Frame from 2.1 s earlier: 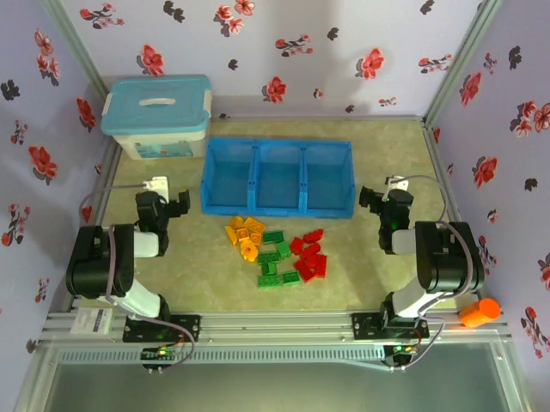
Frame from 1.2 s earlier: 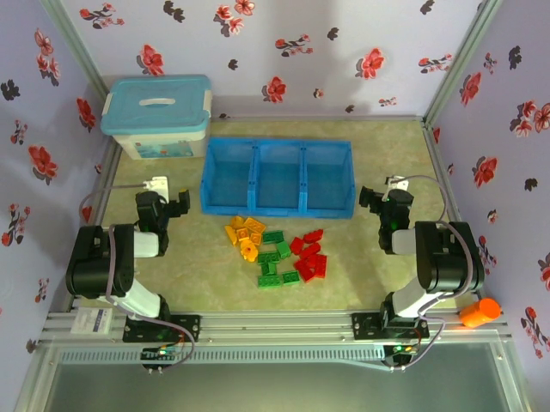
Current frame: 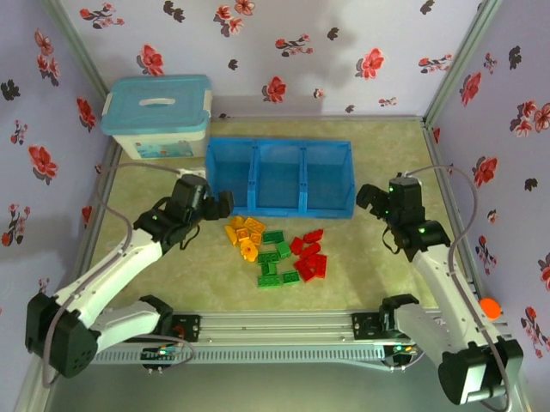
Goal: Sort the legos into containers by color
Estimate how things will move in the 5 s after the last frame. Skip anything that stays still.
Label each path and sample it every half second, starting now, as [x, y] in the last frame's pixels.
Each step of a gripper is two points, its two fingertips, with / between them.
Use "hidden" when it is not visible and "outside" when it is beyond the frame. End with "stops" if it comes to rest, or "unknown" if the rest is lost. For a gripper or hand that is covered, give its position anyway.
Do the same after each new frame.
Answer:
robot's left gripper: [195, 198]/[226, 196] [197, 234]/[226, 233] [206, 240]/[233, 239] [219, 246]/[243, 245] [232, 240]/[251, 240] [238, 234]/[255, 234] [239, 234]/[255, 233] [242, 234]/[253, 234] [242, 226]/[251, 226] [214, 186]/[223, 184] [207, 182]/[230, 178]
robot's right gripper: [367, 192]/[395, 206] [348, 215]/[378, 224] [342, 222]/[370, 228] [336, 231]/[362, 237] [330, 231]/[354, 235] [329, 229]/[353, 233] [328, 228]/[352, 232] [328, 226]/[351, 231] [328, 226]/[351, 230] [328, 227]/[351, 231] [325, 231]/[349, 234]

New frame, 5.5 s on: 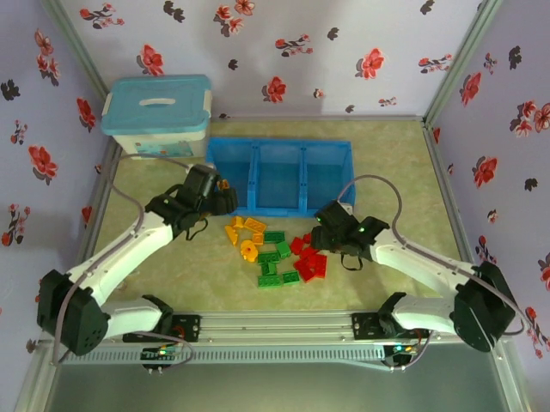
red curved lego brick: [313, 236] hidden hidden hidden hidden hidden [332, 192] [333, 198] [335, 203] stops
robot's left gripper: [206, 200]/[231, 196] [199, 223]/[224, 219] [199, 225]/[223, 221] [198, 225]/[223, 221] [199, 225]/[224, 222] [204, 235]/[229, 233] [207, 242]/[231, 241] [224, 257]/[248, 259] [250, 270]/[275, 276] [255, 275]/[278, 280] [258, 276]/[282, 281]
robot's right gripper: [319, 239]/[342, 241] [310, 230]/[332, 235] [310, 231]/[327, 236] [314, 233]/[321, 235] [314, 219]/[320, 221] [301, 191]/[308, 192] [330, 178]/[336, 179] [323, 187]/[343, 189] [324, 177]/[348, 181] [330, 193]/[354, 197] [331, 193]/[355, 198]

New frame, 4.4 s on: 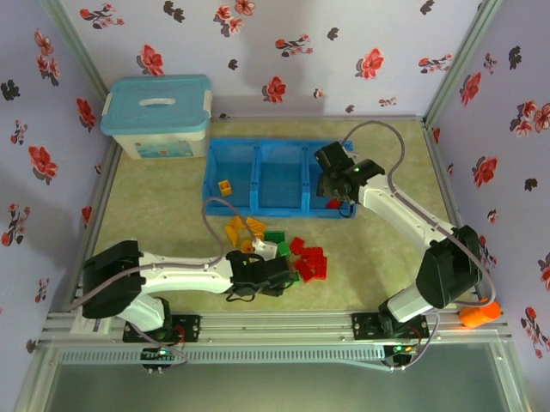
robot's left gripper: [254, 275]/[278, 280] [257, 276]/[281, 281] [260, 277]/[283, 282] [257, 281]/[280, 286] [257, 282]/[278, 286] [257, 278]/[277, 282] [256, 272]/[276, 277] [262, 221]/[283, 224] [263, 184]/[283, 186] [266, 167]/[293, 171] [249, 176]/[277, 179]
robot's right gripper: [328, 188]/[352, 192] [331, 193]/[355, 198] [331, 194]/[355, 199] [331, 196]/[355, 201] [331, 198]/[354, 203] [330, 198]/[353, 203] [329, 198]/[353, 203] [332, 194]/[357, 200] [338, 206]/[362, 212] [331, 219]/[356, 223] [311, 229]/[334, 230]

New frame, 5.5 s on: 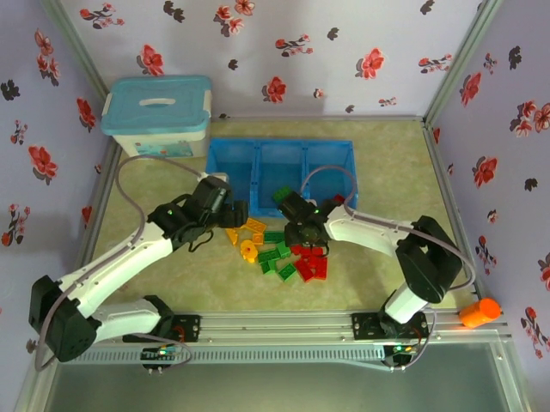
red square lego brick: [297, 245] [297, 245] [297, 246] [297, 245] [317, 219] [337, 193] hidden [327, 172] stops
yellow curved lego brick: [231, 235] [231, 235] [231, 235] [231, 235] [231, 235] [231, 235] hidden [232, 236] [232, 226] [232, 210] [231, 193]
robot's left gripper: [214, 207]/[242, 207] [208, 218]/[235, 218] [207, 222]/[234, 221] [207, 223]/[233, 222] [202, 235]/[228, 233] [200, 241]/[225, 237] [206, 238]/[231, 234] [217, 235]/[237, 230] [228, 234]/[235, 232] [223, 203]/[229, 202] [227, 183]/[235, 182]
robot's right gripper: [293, 239]/[312, 238] [290, 241]/[306, 241] [290, 240]/[303, 241] [293, 238]/[302, 238] [312, 205]/[321, 206] [341, 180]/[351, 182] [327, 173]/[349, 176] [322, 202]/[344, 205] [325, 207]/[346, 212] [321, 217]/[341, 222] [320, 218]/[340, 223]

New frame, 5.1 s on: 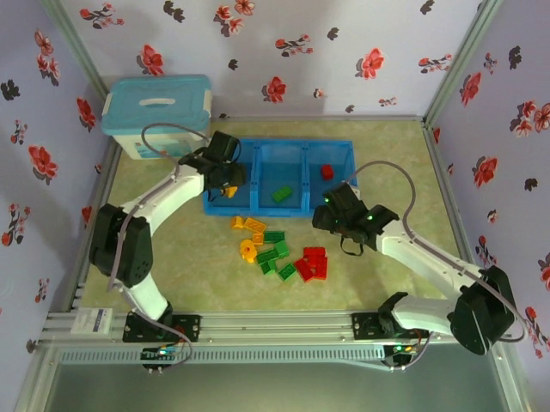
yellow curved lego brick: [231, 190] [236, 191] [242, 192] stops
yellow rounded lego with flower print: [248, 251] [248, 251] [248, 251] [248, 251] [248, 251] [235, 217] [226, 185] [231, 170] stops
robot's left gripper: [223, 178]/[240, 176] [226, 198]/[250, 197] [232, 241]/[256, 240] [237, 249]/[261, 248] [242, 249]/[253, 248] [223, 216]/[235, 214] [219, 184]/[230, 182] [219, 169]/[240, 165] [211, 170]/[235, 167] [198, 211]/[221, 206] [196, 220]/[218, 215]
robot's right gripper: [320, 217]/[341, 222] [322, 215]/[343, 221] [317, 220]/[337, 225] [317, 222]/[337, 227] [317, 222]/[337, 227] [318, 223]/[338, 228] [314, 225]/[334, 230] [310, 228]/[331, 232] [288, 236]/[311, 235] [276, 243]/[296, 239] [277, 247]/[295, 244]

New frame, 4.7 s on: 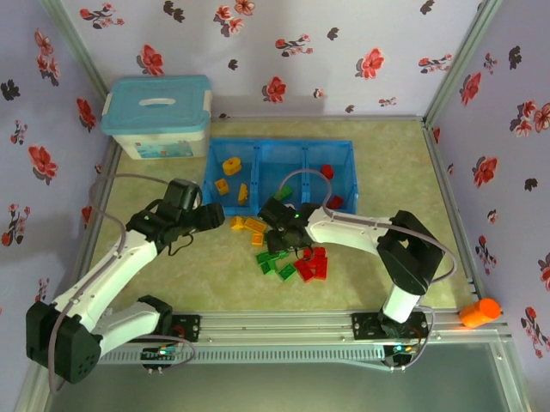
green sloped lego brick: [282, 250] [287, 249] [291, 247] [289, 204] [289, 193] [290, 201] stops
robot's left gripper: [196, 218]/[219, 213] [196, 220]/[218, 215] [195, 220]/[217, 215] [213, 242]/[235, 243] [229, 258]/[250, 262] [246, 265]/[264, 268] [259, 265]/[276, 266] [261, 267]/[275, 268] [258, 266]/[267, 266] [253, 249]/[262, 250] [261, 202]/[270, 202]
robot's right gripper: [276, 246]/[295, 242] [281, 247]/[295, 244] [288, 241]/[296, 240] [289, 188]/[298, 188] [274, 174]/[296, 173] [287, 186]/[311, 186] [294, 201]/[317, 202] [298, 205]/[320, 206] [298, 208]/[320, 209] [305, 212]/[328, 214] [316, 226]/[338, 229]

